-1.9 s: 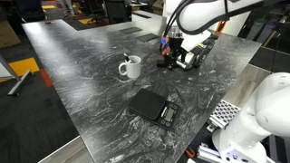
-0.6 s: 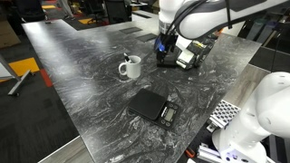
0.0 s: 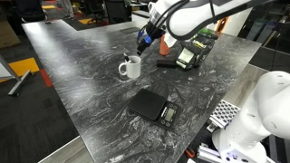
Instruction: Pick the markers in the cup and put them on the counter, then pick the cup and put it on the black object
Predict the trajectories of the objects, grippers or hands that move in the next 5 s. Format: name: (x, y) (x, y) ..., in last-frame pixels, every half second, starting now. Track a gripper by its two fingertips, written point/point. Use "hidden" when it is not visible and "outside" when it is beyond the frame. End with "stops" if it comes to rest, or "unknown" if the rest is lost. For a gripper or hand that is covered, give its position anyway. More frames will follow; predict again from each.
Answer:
thin gray marker with black cap: (130, 64) (130, 64) (130, 64) (130, 63) (130, 63) (131, 57) (133, 47) (140, 41) (162, 51) (166, 71) (164, 74)
gripper: (147, 45)/(139, 54) (134, 53)/(129, 63) (133, 52)/(128, 61) (130, 55)/(126, 63) (126, 57)/(125, 60) (124, 56)/(124, 58) (123, 49)/(123, 50) (136, 23)/(135, 24) (159, 42)/(158, 43) (161, 64)/(160, 65) (163, 64)/(157, 67)

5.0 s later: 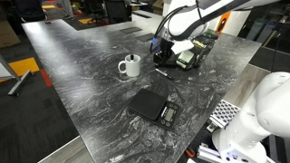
thick black and white marker: (131, 64) (131, 64) (131, 64) (131, 64) (131, 64) (131, 64) (132, 58) (134, 49) (144, 46) (165, 59) (177, 69)
gripper: (163, 64)/(157, 67) (155, 53)/(148, 62) (146, 50)/(142, 60) (141, 48)/(138, 59) (135, 52)/(133, 62) (132, 56)/(130, 61) (130, 57)/(130, 59) (130, 46)/(129, 48) (145, 33)/(144, 35) (167, 50)/(166, 52) (176, 63)/(175, 65)

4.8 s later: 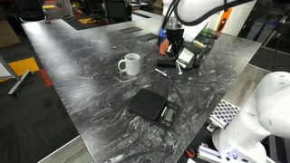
thick black and white marker: (178, 67) (177, 70) (175, 73) stops
gripper: (175, 59)/(174, 61) (175, 65)/(173, 66) (171, 64)/(169, 66) (169, 59)/(164, 65) (160, 46)/(154, 56) (147, 49)/(147, 61) (137, 50)/(139, 61) (132, 49)/(134, 60) (121, 51)/(125, 61) (119, 55)/(124, 64) (121, 60)/(124, 65)

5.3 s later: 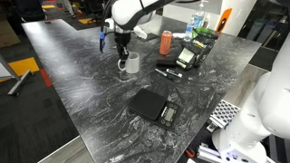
white mug: (130, 63) (130, 64) (131, 64) (131, 64) (129, 66) (127, 70) (128, 74) (132, 79) (136, 84) (143, 89) (148, 93)
gripper: (122, 62)/(123, 63) (122, 62)/(122, 63) (122, 63)/(123, 65) (120, 63)/(120, 64) (118, 65)/(118, 67) (117, 67)/(117, 69) (115, 72)/(116, 74) (119, 74)/(119, 77) (126, 78)/(125, 81) (131, 82)/(130, 85) (137, 85)/(136, 88)

